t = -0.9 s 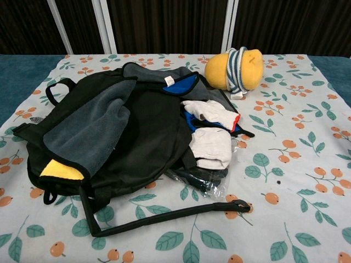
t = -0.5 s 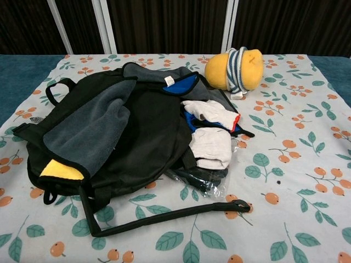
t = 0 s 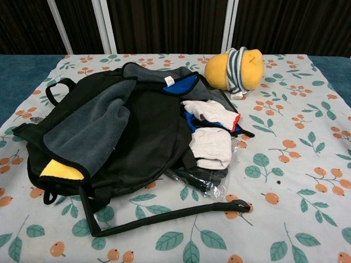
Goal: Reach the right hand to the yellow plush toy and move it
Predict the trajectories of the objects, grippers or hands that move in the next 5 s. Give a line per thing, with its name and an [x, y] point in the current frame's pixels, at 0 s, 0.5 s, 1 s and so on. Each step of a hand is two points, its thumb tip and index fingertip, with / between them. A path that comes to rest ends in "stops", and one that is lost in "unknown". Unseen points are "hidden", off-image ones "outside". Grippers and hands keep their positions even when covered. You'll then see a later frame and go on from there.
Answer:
yellow plush toy with striped scarf: [234, 71] [234, 71] [234, 71] [234, 71] [234, 71] [234, 72] [234, 73] [239, 64] [242, 21] hidden hidden
right robot hand: outside outside [301, 41]/[302, 0] [280, 52]/[268, 1] [263, 74]/[248, 27] [255, 87]/[239, 45] [245, 89]/[237, 54] [250, 67]/[248, 41] [259, 24]/[260, 0] outside outside

